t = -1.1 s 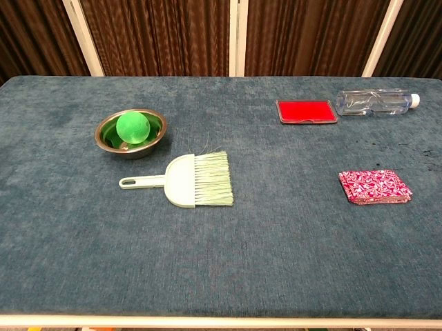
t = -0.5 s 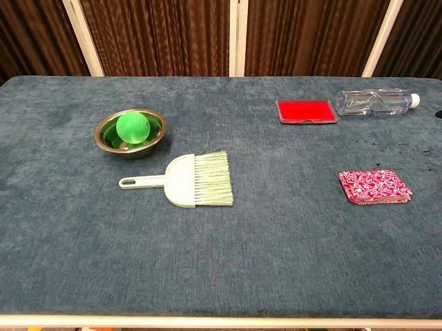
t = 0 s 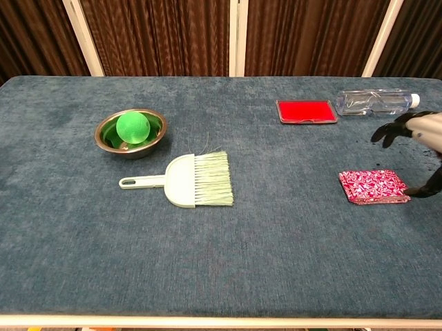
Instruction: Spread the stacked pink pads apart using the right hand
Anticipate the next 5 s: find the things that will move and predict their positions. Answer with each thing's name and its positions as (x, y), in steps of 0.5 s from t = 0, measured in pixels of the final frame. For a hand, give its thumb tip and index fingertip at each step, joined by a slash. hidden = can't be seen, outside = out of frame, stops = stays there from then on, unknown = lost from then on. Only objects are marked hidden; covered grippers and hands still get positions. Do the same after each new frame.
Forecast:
pink patterned pad: (374, 184) (374, 184) (373, 184) (374, 184) (376, 178) (375, 158) (366, 150) (357, 152) (354, 152) stops
right robot hand: (404, 192)/(385, 146) (380, 200)/(365, 159) (374, 200)/(363, 164) (373, 200)/(367, 170) (374, 194)/(369, 164) (372, 173)/(367, 145) (363, 164)/(358, 138) (356, 163)/(349, 132) (361, 168)/(349, 130) (376, 193)/(359, 156) (378, 201)/(363, 167)

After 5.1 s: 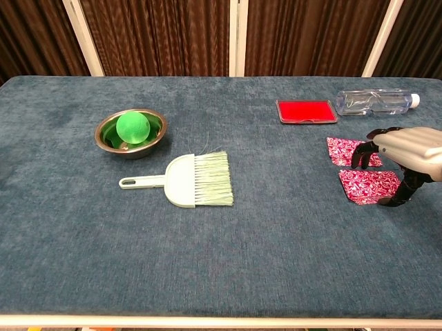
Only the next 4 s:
pink patterned pad: (374, 186) (375, 188) (375, 188) (375, 181) (394, 172) (438, 210) (425, 229) (423, 229) (421, 228)
right robot hand: (378, 201)/(364, 168) (372, 202)/(365, 173) (372, 202)/(365, 173) (372, 196)/(367, 167) (391, 187)/(386, 157) (441, 228)/(430, 192) (430, 247)/(412, 210) outside outside

